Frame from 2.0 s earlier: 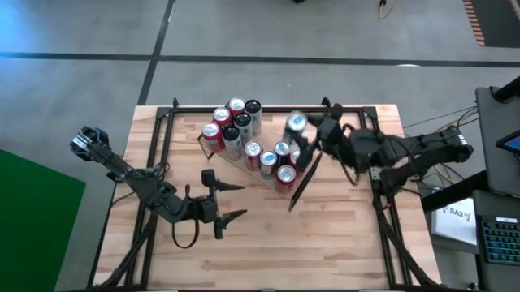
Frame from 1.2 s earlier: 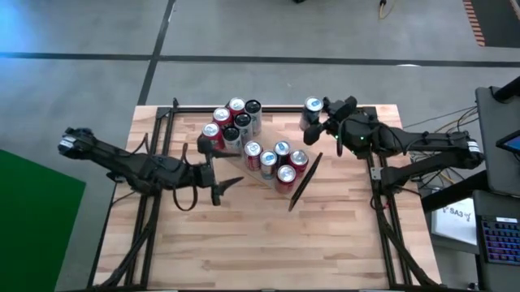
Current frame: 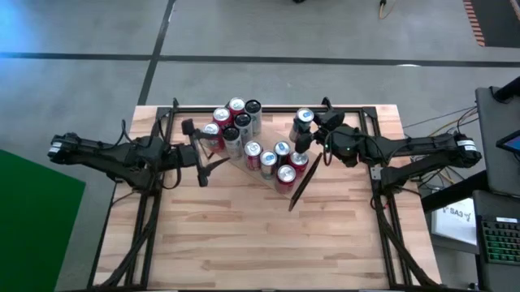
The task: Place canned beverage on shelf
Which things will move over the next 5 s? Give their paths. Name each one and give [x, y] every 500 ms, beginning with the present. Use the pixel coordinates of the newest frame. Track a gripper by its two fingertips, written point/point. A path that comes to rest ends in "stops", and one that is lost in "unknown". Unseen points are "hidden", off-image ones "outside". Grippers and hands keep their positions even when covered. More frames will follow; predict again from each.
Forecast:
slim silver and blue can: [301, 125] [299, 128] [297, 132] [295, 135] [295, 136] stops
robot's right gripper: [296, 118]/[306, 111] [290, 124]/[299, 117] [288, 129]/[297, 121] [288, 129]/[297, 120] [288, 130]/[298, 121] [289, 131]/[298, 123] [288, 133]/[297, 124] stops

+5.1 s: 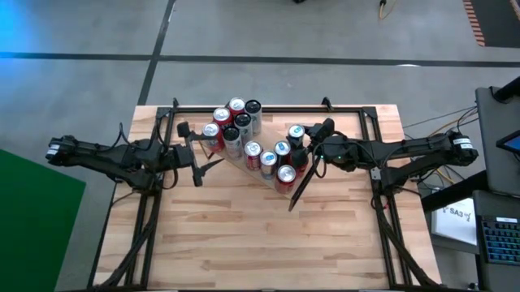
slim silver and blue can: [294, 140] [301, 137] [311, 138] [310, 141] [305, 143] stops
robot's left gripper: [219, 138]/[224, 157] [218, 137]/[224, 156] [216, 131]/[222, 151] stops
robot's right gripper: [287, 136]/[296, 128] [289, 132]/[298, 122] [306, 133]/[314, 123] [303, 138]/[311, 128] [297, 139]/[305, 129] [297, 140]/[305, 129] [296, 142]/[306, 129] [297, 137]/[307, 124] [303, 129]/[311, 118] [324, 128]/[325, 128] [317, 138]/[317, 138]

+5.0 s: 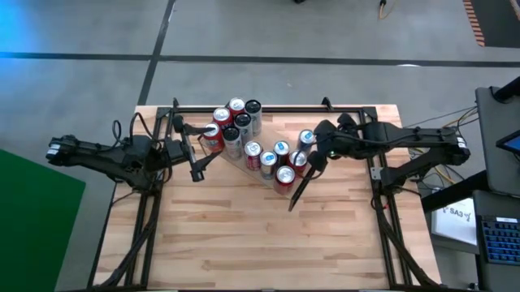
slim silver and blue can: [305, 144] [299, 146] [298, 146] [298, 146] [298, 146] [298, 146] [297, 145] [296, 145] [293, 144] stops
robot's right gripper: [317, 138]/[317, 138] [310, 141]/[310, 141] [311, 140]/[311, 140] [303, 129]/[303, 129] [296, 129]/[296, 129] [295, 132]/[295, 132] [295, 127]/[295, 127] [292, 137]/[292, 137] [289, 135]/[289, 135] [291, 128]/[291, 128] [291, 126]/[291, 126]

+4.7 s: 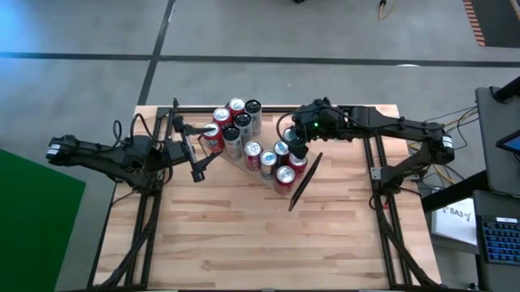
robot's left gripper: [216, 129]/[223, 149] [216, 129]/[223, 149] [220, 132]/[227, 152] [224, 137]/[229, 154] [225, 138]/[229, 154] [225, 139]/[230, 156] [225, 139]/[230, 156] [225, 140]/[230, 156] [226, 140]/[230, 156] [226, 143]/[230, 159] [213, 157]/[213, 175]
robot's right gripper: [291, 128]/[291, 128] [290, 127]/[290, 127] [287, 146]/[287, 146] [267, 157]/[267, 157] [266, 160]/[266, 160] [270, 162]/[270, 162] [272, 161]/[272, 161] [276, 150]/[276, 150] [306, 137]/[306, 137] [304, 157]/[304, 157] [294, 176]/[294, 176]

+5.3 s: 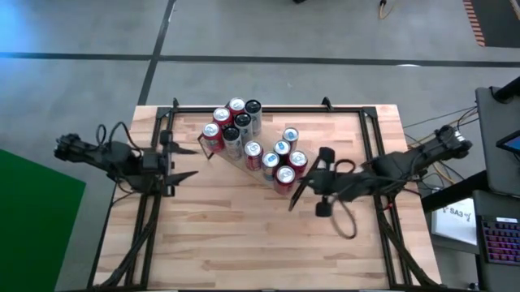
robot's left gripper: [199, 154]/[199, 171] [185, 149]/[186, 166] [184, 146]/[185, 162] [186, 151]/[187, 166] [197, 161]/[197, 175] [200, 161]/[201, 175] [203, 168]/[203, 170] stops
robot's right gripper: [295, 180]/[295, 180] [316, 171]/[316, 171] [330, 158]/[330, 158] [347, 153]/[347, 153] [336, 162]/[336, 162] [334, 164]/[334, 164] [333, 166]/[333, 166] [333, 162]/[333, 162] [333, 162]/[333, 162] [332, 162]/[332, 162] [328, 162]/[328, 162]

